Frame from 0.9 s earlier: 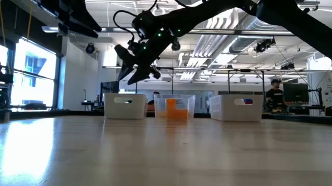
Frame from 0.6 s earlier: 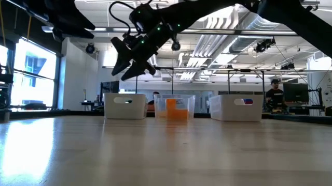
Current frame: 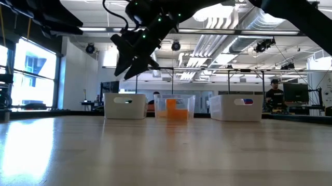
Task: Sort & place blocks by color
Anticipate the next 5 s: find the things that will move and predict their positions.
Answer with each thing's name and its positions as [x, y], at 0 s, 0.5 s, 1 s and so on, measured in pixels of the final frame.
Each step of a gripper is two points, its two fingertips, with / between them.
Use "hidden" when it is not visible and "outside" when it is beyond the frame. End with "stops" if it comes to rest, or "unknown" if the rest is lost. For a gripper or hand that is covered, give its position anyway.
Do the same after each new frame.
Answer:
robot's left gripper: [84, 32]/[84, 24] [84, 34]/[82, 27] [91, 47]/[90, 42] [93, 62]/[92, 58] [94, 61]/[90, 57] [93, 62]/[89, 58] stops
robot's right gripper: [114, 74]/[123, 78] [135, 81]/[143, 83] [162, 77]/[167, 75] [206, 82]/[210, 81] [227, 60]/[229, 65] [241, 66]/[241, 73] [243, 71]/[243, 77] [244, 54]/[243, 60] [247, 49]/[246, 55] [248, 60]/[247, 67] [250, 69]/[249, 74]

